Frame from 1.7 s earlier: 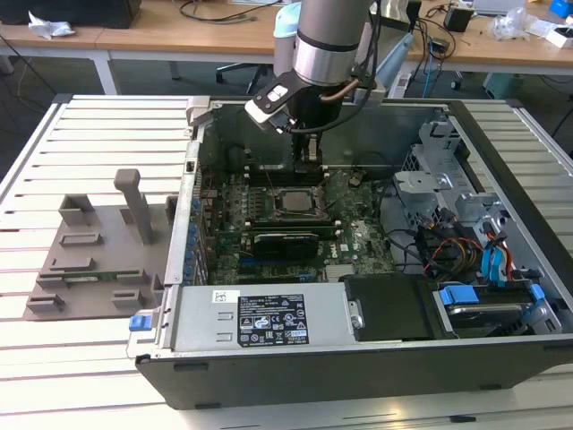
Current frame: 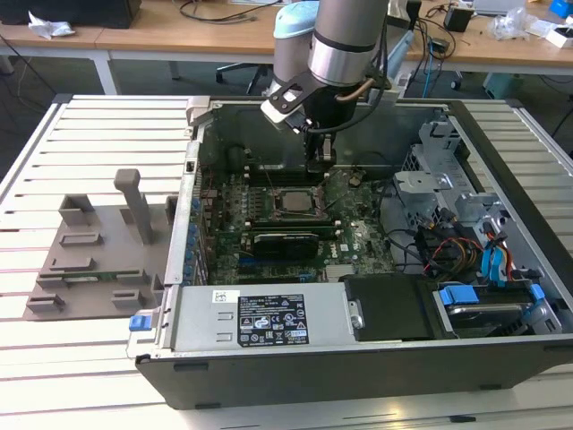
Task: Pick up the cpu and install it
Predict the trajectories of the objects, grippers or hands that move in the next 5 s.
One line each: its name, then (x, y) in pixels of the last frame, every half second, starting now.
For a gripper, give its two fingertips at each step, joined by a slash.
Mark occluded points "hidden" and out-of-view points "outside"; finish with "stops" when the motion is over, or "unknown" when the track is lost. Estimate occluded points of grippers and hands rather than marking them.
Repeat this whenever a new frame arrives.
gripper: (309, 180)/(309, 180) (316, 180)/(316, 180) (319, 180)/(319, 180) (323, 180)/(323, 180) (327, 180)/(327, 180) (335, 180)/(335, 180) (340, 180)/(340, 180) (341, 177)/(341, 177) (347, 177)/(347, 177) (355, 178)/(355, 178) (355, 182)/(355, 182)

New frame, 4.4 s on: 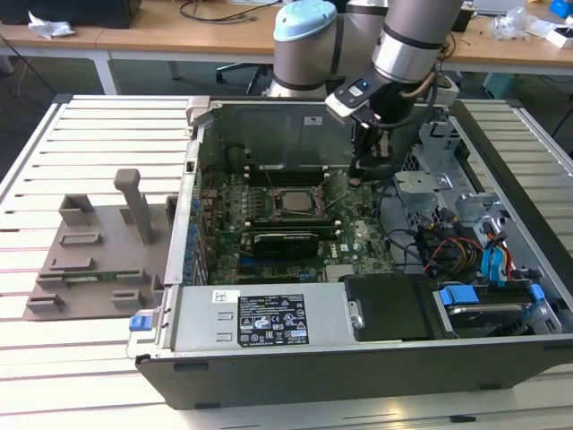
metal CPU socket cover: (332, 190) (332, 190) (330, 189) (326, 187) (323, 187) (319, 186) (305, 195) (297, 201) stops
gripper: (355, 177)/(354, 177) (356, 181)/(356, 181) (346, 181)/(346, 181) (339, 181)/(339, 181) (337, 181)/(337, 181) (329, 181)/(329, 181) (321, 181)/(321, 181) (316, 182)/(316, 181) (311, 182)/(311, 182) stops

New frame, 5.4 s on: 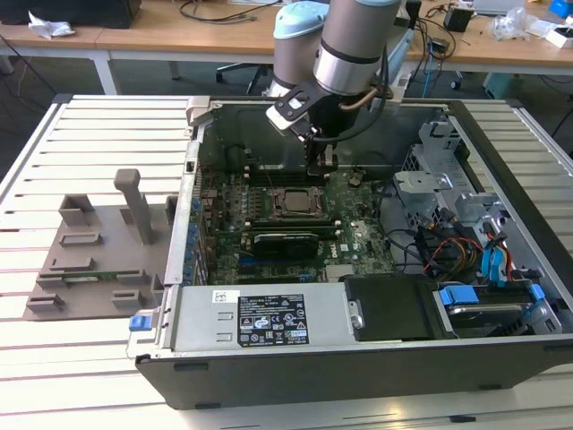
gripper: (308, 182)/(308, 182) (307, 183)/(307, 182) (305, 183)/(305, 183) (305, 183)/(305, 183) (303, 184)/(303, 183) (302, 184)/(302, 184) (300, 184)/(300, 184) (299, 184)/(299, 184) (298, 185)/(298, 185) (297, 185)/(297, 185) (295, 190)/(295, 190)

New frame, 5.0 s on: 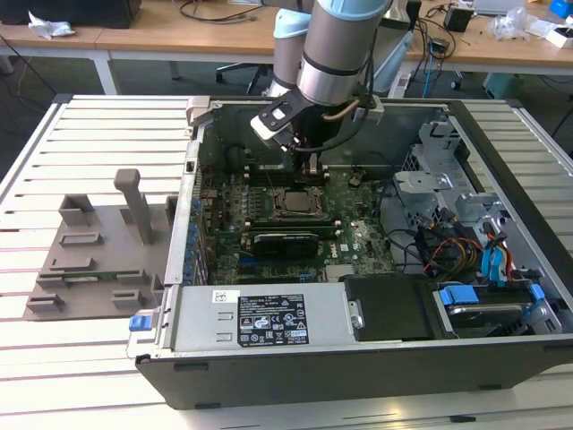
gripper: (295, 190)/(295, 190) (287, 195)/(287, 195) (284, 199)/(284, 198) (283, 200)/(283, 200) (284, 199)/(284, 199) (288, 197)/(288, 197) (299, 196)/(299, 196) (303, 192)/(303, 192) (304, 184)/(304, 184) stops

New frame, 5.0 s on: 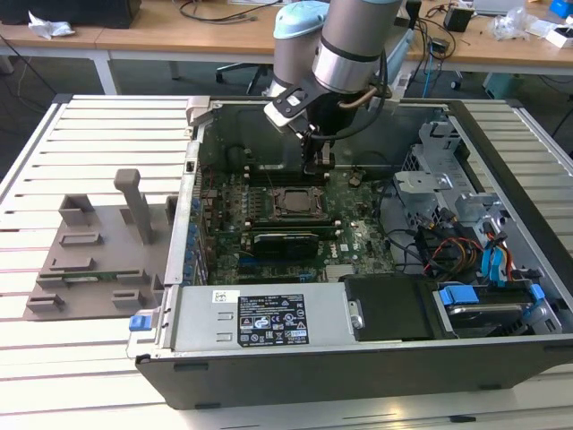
gripper: (304, 181)/(304, 181) (304, 181)/(304, 181) (305, 181)/(305, 181) (315, 182)/(315, 182) stops

